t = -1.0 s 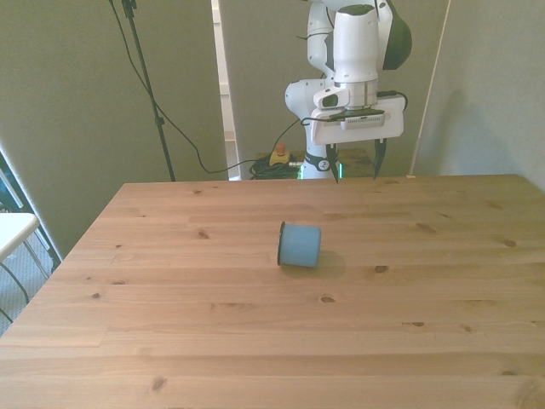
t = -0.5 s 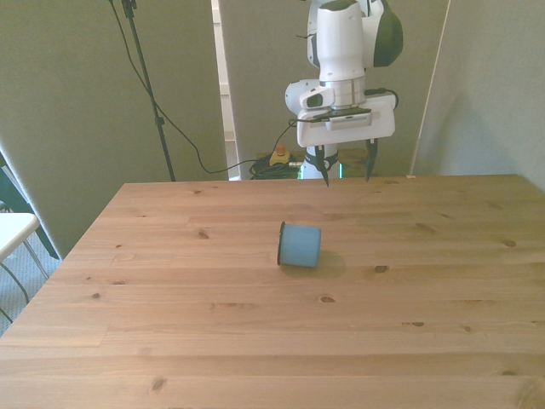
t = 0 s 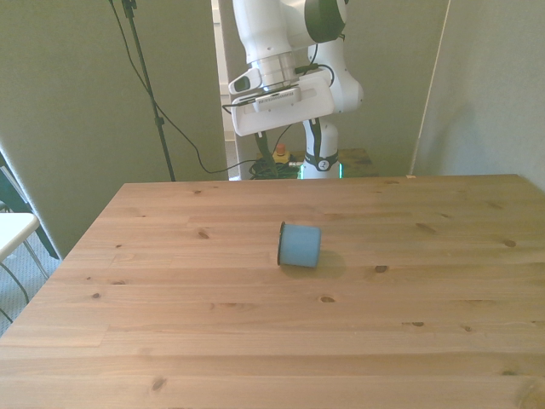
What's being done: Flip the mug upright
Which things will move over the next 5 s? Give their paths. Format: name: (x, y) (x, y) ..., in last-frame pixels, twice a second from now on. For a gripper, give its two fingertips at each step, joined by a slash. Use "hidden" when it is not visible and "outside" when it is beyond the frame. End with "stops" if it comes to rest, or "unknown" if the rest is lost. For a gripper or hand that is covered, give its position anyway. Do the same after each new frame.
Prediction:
blue enamel mug: (299, 245) (299, 245) (299, 245) (299, 245) (299, 245) (299, 245) (299, 246) (301, 246) (294, 244) (289, 237) (290, 227)
gripper: (278, 172)/(315, 163) (259, 192)/(297, 179) (253, 224)/(284, 203) (276, 237)/(304, 211) (293, 242)/(318, 215) (293, 245)/(316, 216) (303, 245)/(324, 218) (308, 241)/(321, 224) (314, 234)/(317, 230) (307, 227)/(307, 227) (316, 226)/(316, 226)

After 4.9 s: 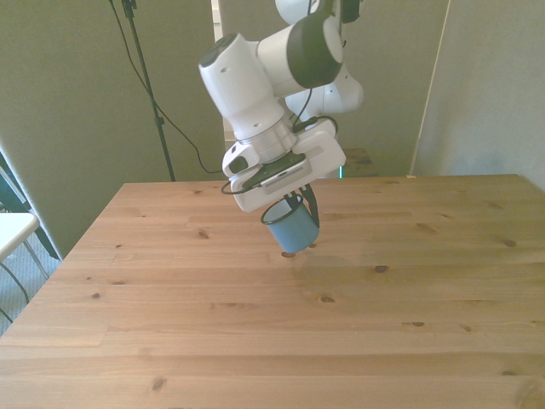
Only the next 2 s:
blue enamel mug: (291, 225) (284, 236) (278, 245) stops
gripper: (315, 222)/(315, 222) (301, 240)/(301, 240) (298, 249)/(298, 249) (293, 247)/(295, 247) (296, 198)/(317, 198)

